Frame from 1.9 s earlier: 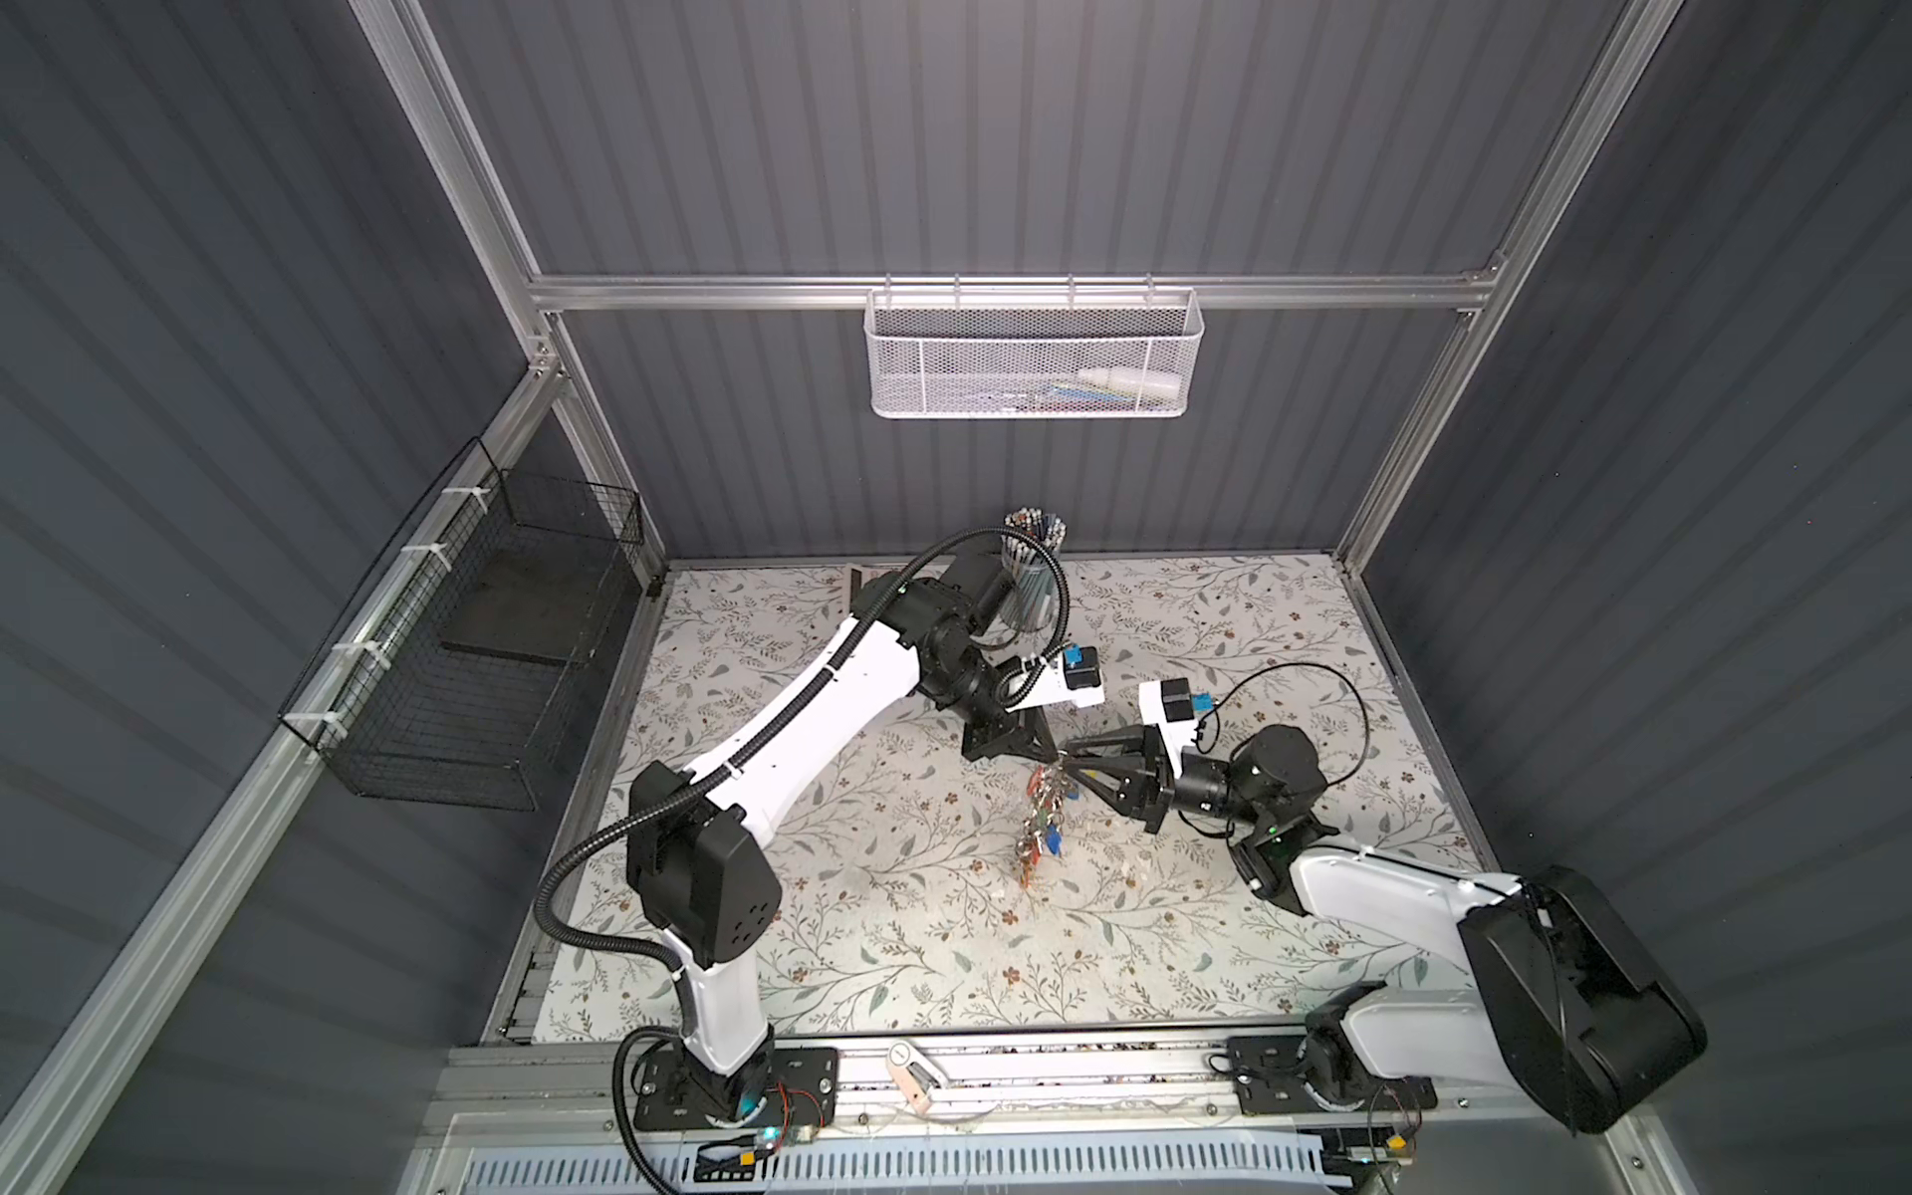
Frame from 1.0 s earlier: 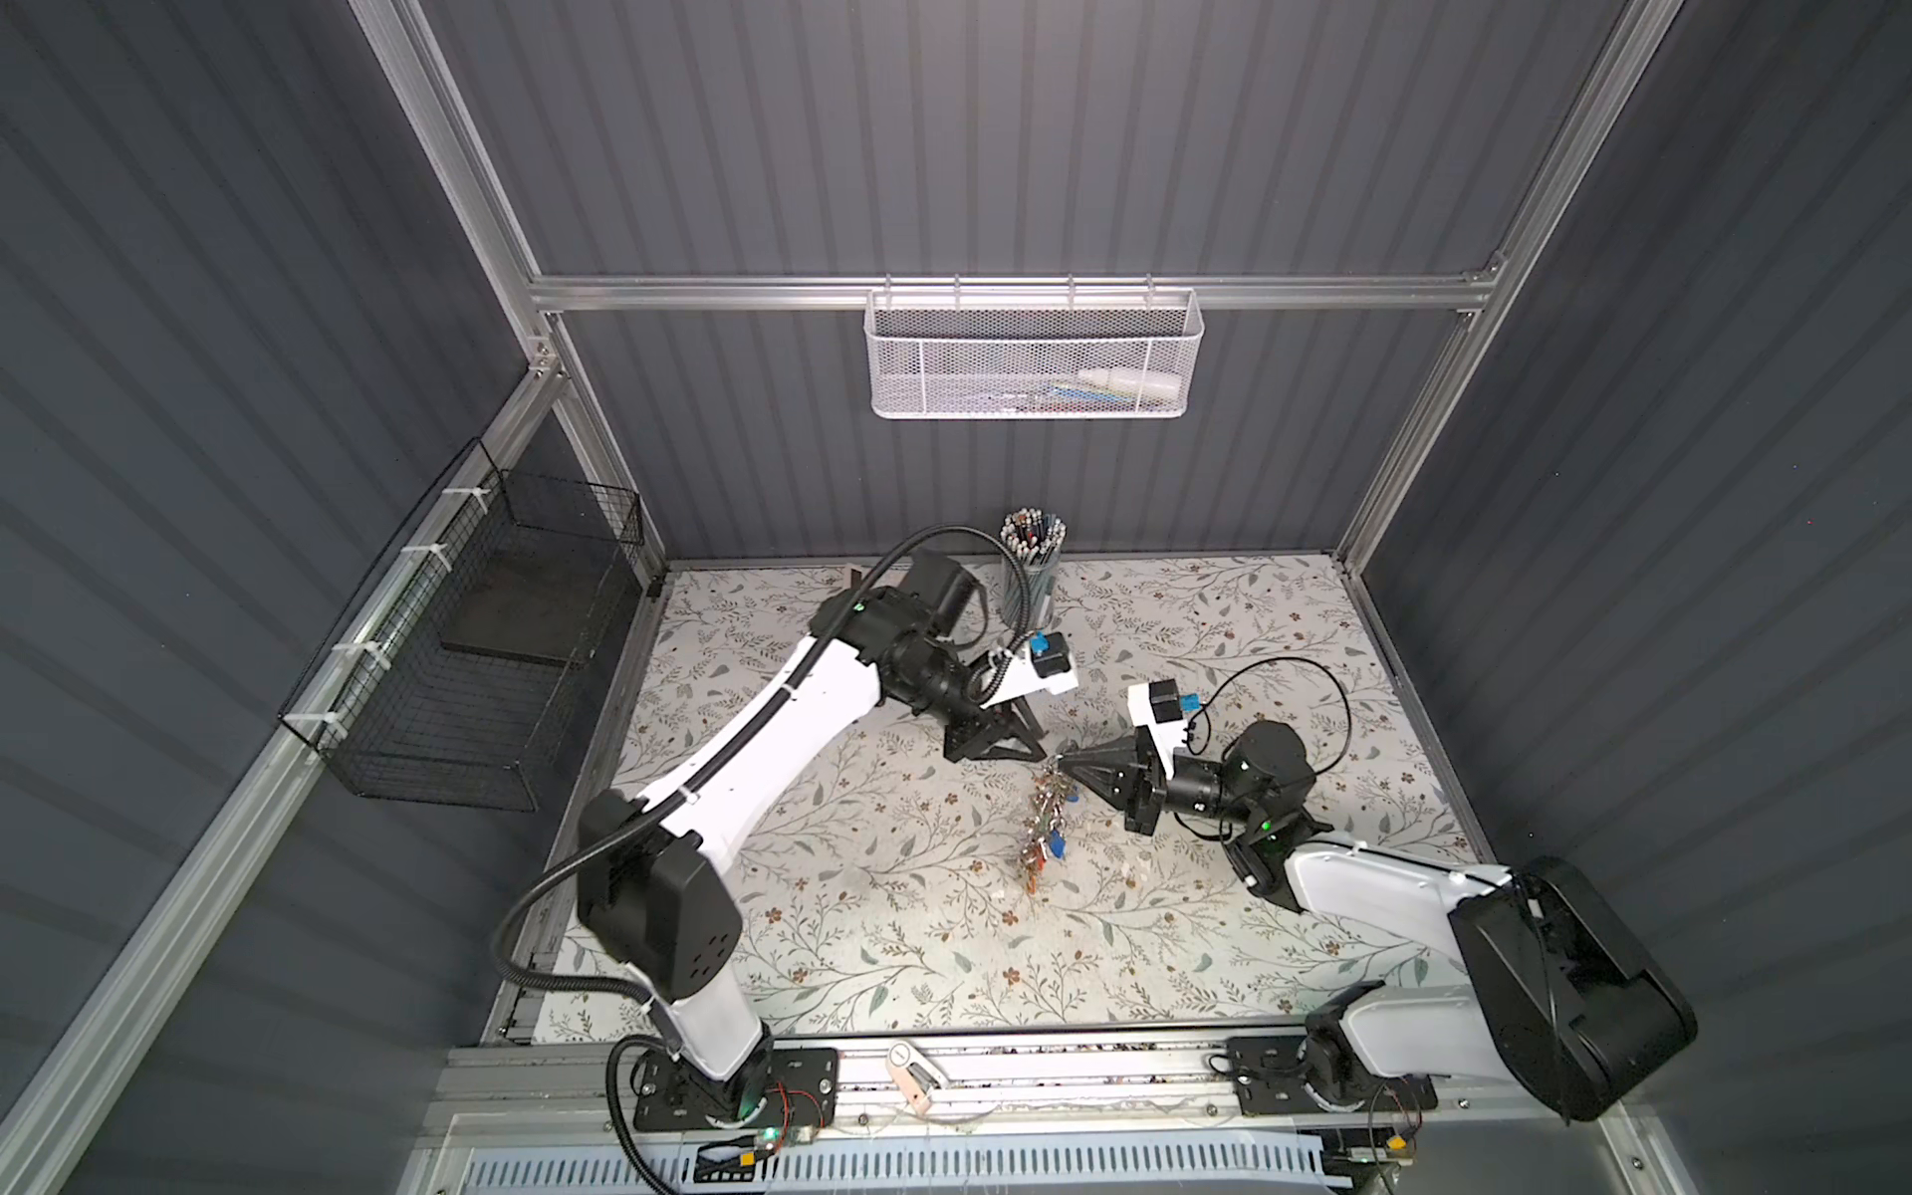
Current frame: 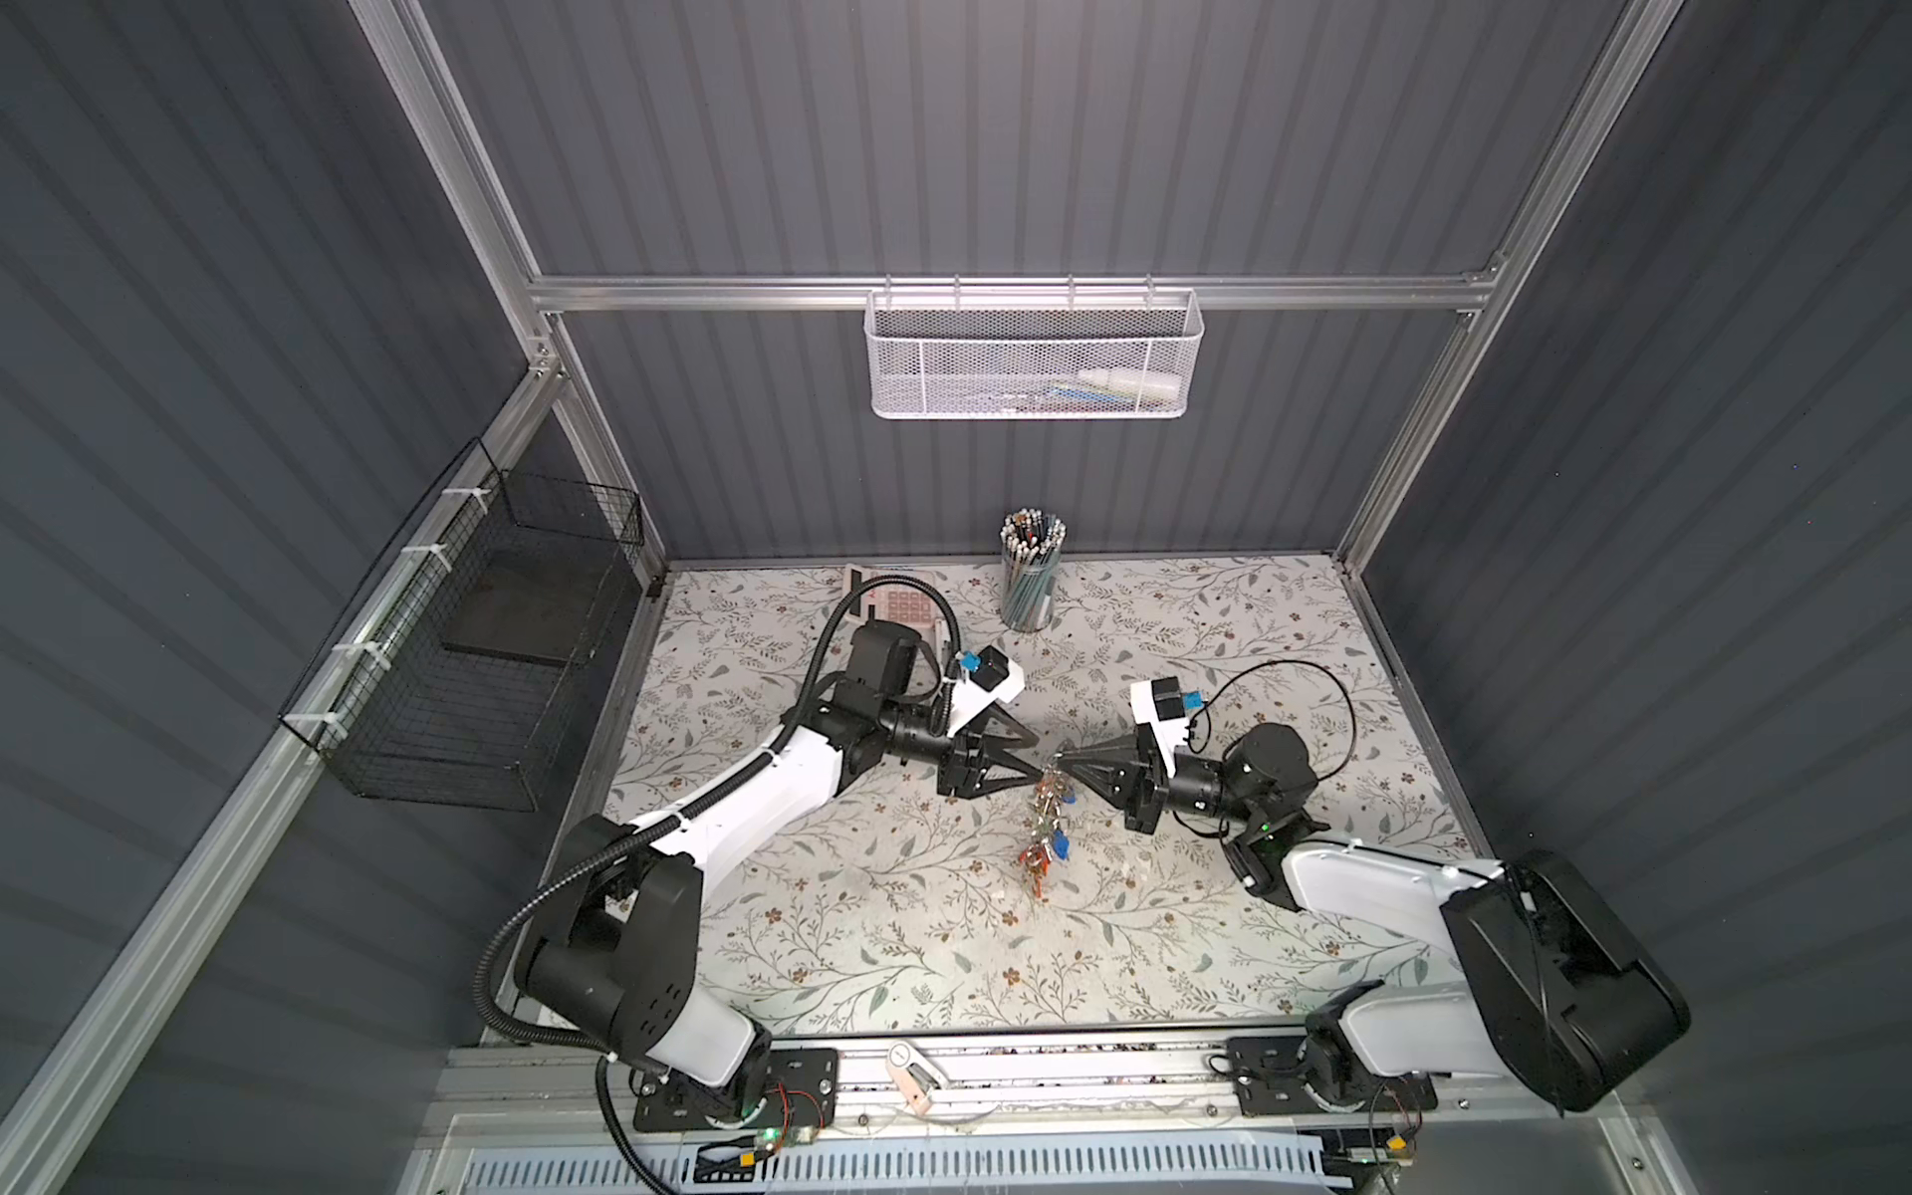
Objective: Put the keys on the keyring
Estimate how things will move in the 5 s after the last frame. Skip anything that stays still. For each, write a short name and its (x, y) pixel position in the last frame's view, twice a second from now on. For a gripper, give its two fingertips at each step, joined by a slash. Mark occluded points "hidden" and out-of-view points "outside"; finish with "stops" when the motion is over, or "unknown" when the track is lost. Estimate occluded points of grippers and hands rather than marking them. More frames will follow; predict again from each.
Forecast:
robot's left gripper: (1038, 744)/(1041, 777) (1046, 762)/(1046, 781) (1047, 771)/(1047, 772) (1049, 776)/(1049, 777) (1053, 784)/(1053, 784) (1060, 790)/(1060, 793) (1037, 778)/(1043, 795) (983, 721)/(1013, 760) (1007, 750)/(1037, 801) (1039, 778)/(1064, 825) (983, 725)/(1042, 781)

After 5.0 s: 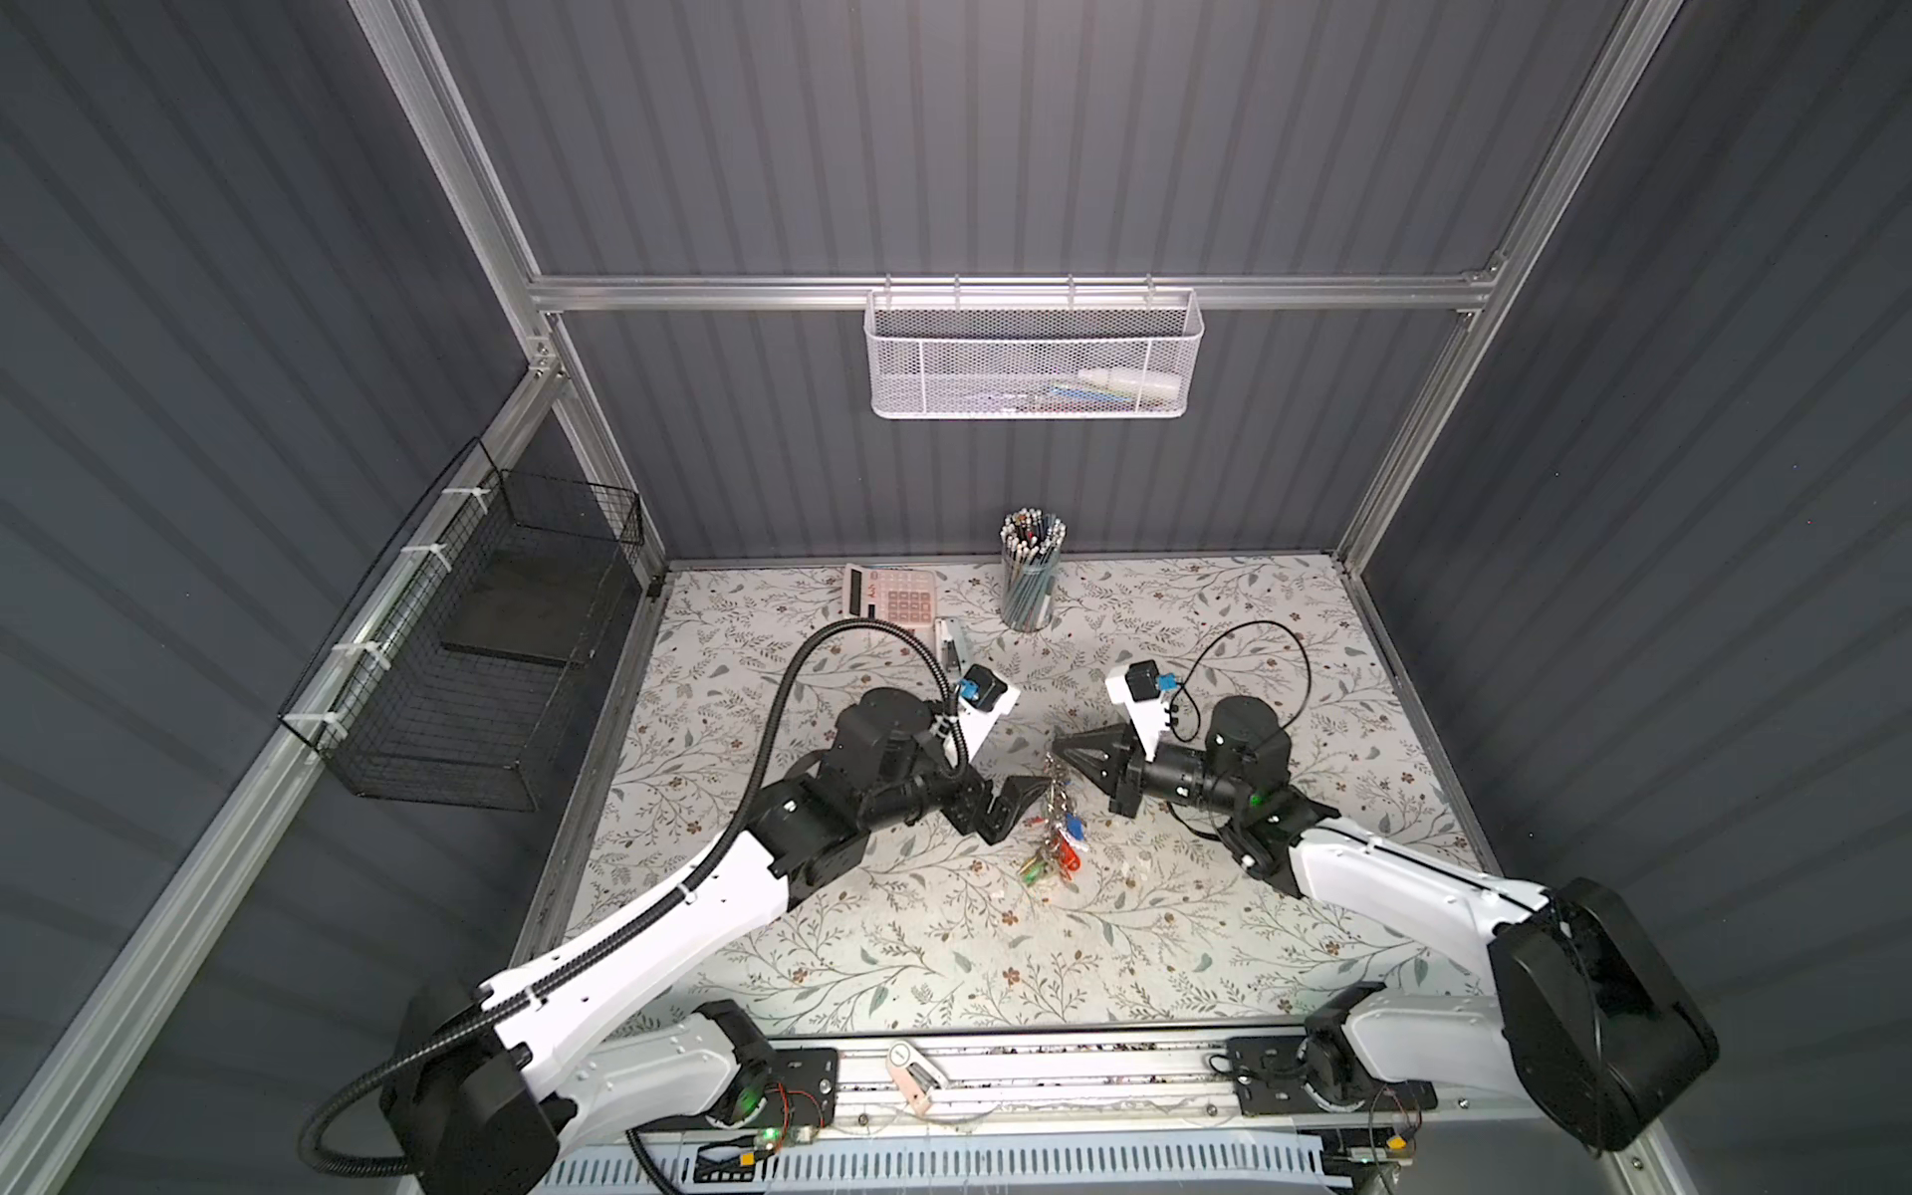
large metal keyring with colorful keys: (1055, 813) (986, 775) (1017, 809) stops
robot's left gripper: (990, 726)/(1047, 782) (872, 703)/(952, 727) (880, 723)/(957, 746) (808, 725)/(886, 713) (706, 757)/(777, 730) (725, 742)/(795, 729) stops
robot's right gripper: (1053, 745)/(1054, 744) (987, 700)/(988, 699) (1061, 768)/(1072, 759) (1150, 693)/(1209, 678) (1300, 689)/(1379, 720) (1271, 727)/(1344, 748) (1256, 698)/(1330, 712) stops

